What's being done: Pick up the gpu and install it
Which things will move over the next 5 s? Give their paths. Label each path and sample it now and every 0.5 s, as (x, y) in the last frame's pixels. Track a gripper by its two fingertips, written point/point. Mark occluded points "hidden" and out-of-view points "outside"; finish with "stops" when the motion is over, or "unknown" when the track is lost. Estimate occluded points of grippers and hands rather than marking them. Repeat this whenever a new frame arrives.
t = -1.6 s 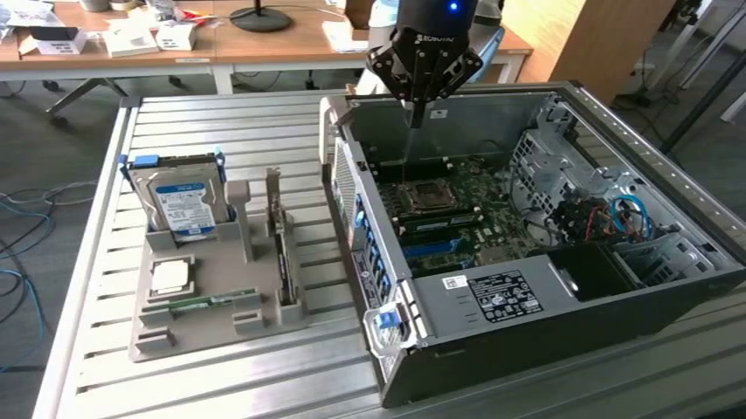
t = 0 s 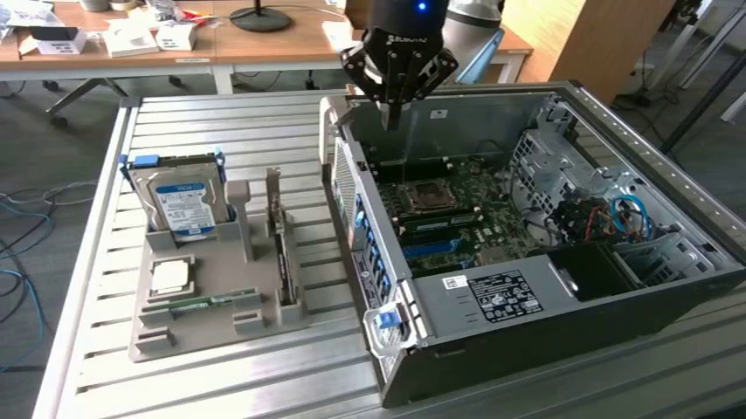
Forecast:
gripper: (390, 124)/(389, 124) (380, 125)/(380, 125) (369, 127)/(368, 127) (357, 128)/(356, 128) (344, 129)/(343, 129) (333, 130)/(333, 130) (324, 132)/(323, 132) (314, 134)/(313, 134) (303, 135)/(302, 135) (291, 137)/(290, 137) (282, 138)/(281, 138)

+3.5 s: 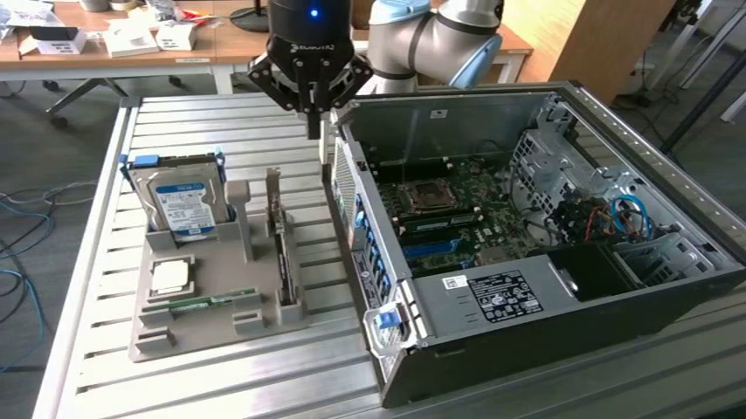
gripper: (314, 134)/(313, 134) (303, 135)/(302, 135) (291, 137)/(290, 137) (282, 138)/(281, 138) (275, 139)/(275, 139) (271, 140)/(271, 140) (271, 140)/(270, 140) (271, 140)/(270, 140) (270, 141)/(270, 141) (271, 144)/(271, 144) (272, 149)/(271, 149)

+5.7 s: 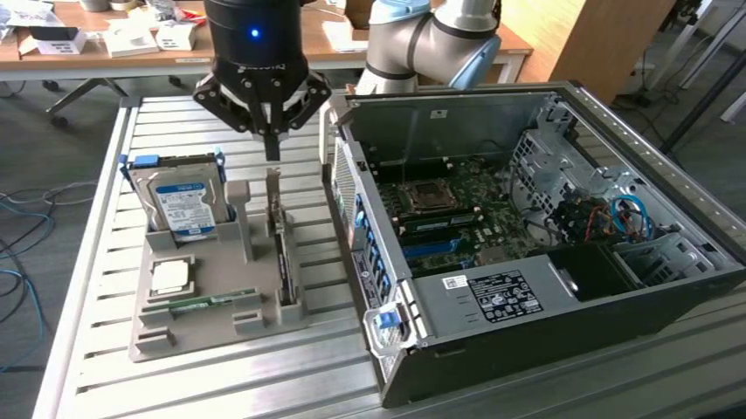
gripper: (272, 155)/(272, 155) (273, 159)/(272, 159) (273, 164)/(273, 164) (274, 168)/(273, 168) (274, 173)/(274, 173) (275, 178)/(274, 178) (275, 178)/(274, 178) (275, 178)/(274, 178) (275, 178)/(274, 178) (275, 178)/(274, 179) (282, 178)/(268, 179)

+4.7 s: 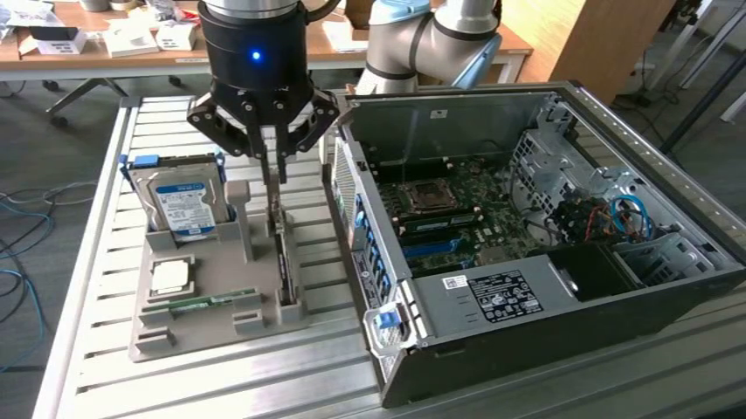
gripper: (279, 178)/(271, 179) (287, 178)/(262, 179) (293, 176)/(256, 179) (293, 179)/(256, 182) (293, 185)/(257, 187) (293, 190)/(258, 193) (294, 196)/(259, 199) (294, 202)/(260, 204) (294, 207)/(260, 210) (294, 212)/(261, 215) (294, 217)/(261, 220)

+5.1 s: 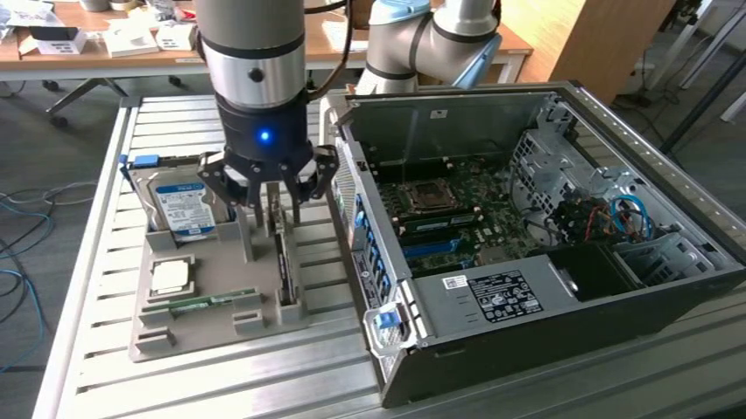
gripper: (294, 218)/(262, 221) (295, 223)/(262, 226) (295, 228)/(263, 231) (295, 233)/(264, 236) (295, 237)/(264, 240) (295, 241)/(265, 244) (295, 242)/(265, 245) (296, 243)/(265, 246) (296, 247)/(266, 250) stops

